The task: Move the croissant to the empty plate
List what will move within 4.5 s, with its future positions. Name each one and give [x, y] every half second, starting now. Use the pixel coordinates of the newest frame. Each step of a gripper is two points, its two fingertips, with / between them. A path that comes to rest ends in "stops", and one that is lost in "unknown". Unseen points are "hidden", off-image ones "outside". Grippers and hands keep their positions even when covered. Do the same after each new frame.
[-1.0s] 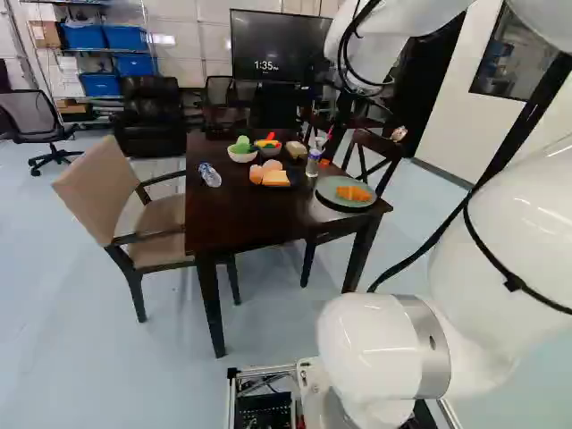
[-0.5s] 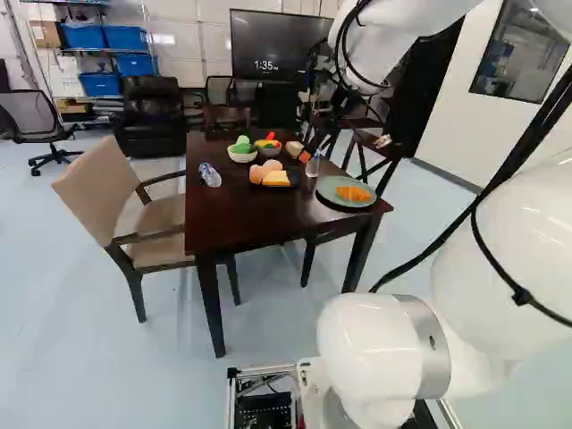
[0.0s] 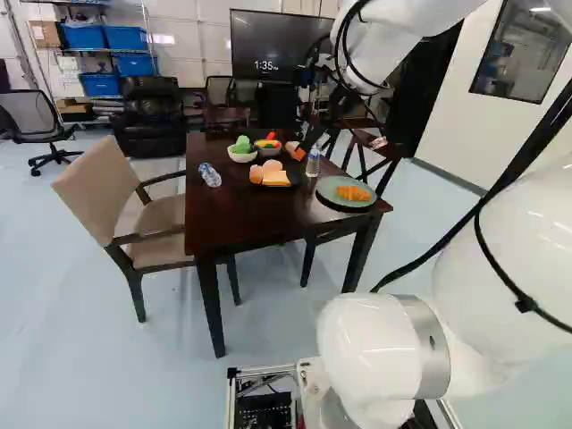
robot's right gripper: [297, 159]/[316, 138] [297, 160]/[318, 140] [299, 166]/[322, 146] [302, 174]/[328, 155] [305, 182]/[335, 164] [306, 188]/[340, 174] [304, 192]/[340, 183] [301, 194]/[338, 189] [298, 196]/[336, 194] [296, 197]/[334, 196]

